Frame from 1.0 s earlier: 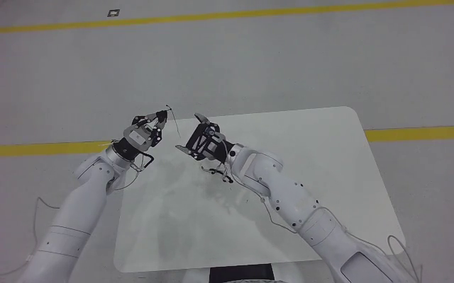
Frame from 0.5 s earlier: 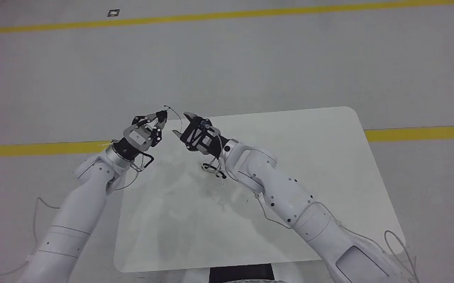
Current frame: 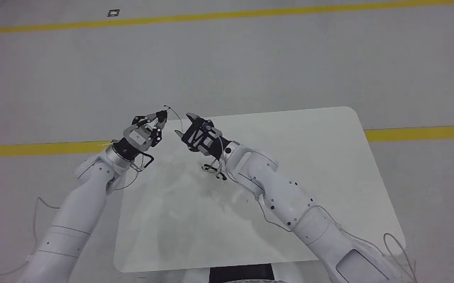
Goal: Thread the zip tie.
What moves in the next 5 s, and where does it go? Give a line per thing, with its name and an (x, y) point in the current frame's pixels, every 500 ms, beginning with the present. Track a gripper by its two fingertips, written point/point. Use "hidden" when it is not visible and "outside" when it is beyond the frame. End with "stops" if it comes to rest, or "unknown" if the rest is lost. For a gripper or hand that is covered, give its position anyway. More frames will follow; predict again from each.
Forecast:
robot's right gripper: (174, 128)/(188, 110) (179, 133)/(195, 114) (168, 141)/(185, 119) (168, 129)/(185, 110) (173, 120)/(179, 113) (178, 117)/(178, 117) (183, 119)/(184, 118) (185, 117)/(185, 117) (187, 118)/(188, 117) (182, 121)/(182, 121) (180, 132)/(181, 132)

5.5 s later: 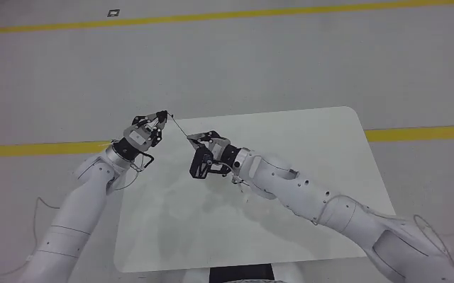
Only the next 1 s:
thin black zip tie: (179, 127) (175, 124) (172, 122)
robot's right gripper: (187, 132)/(187, 132) (213, 125)/(220, 115) (213, 129)/(246, 96)

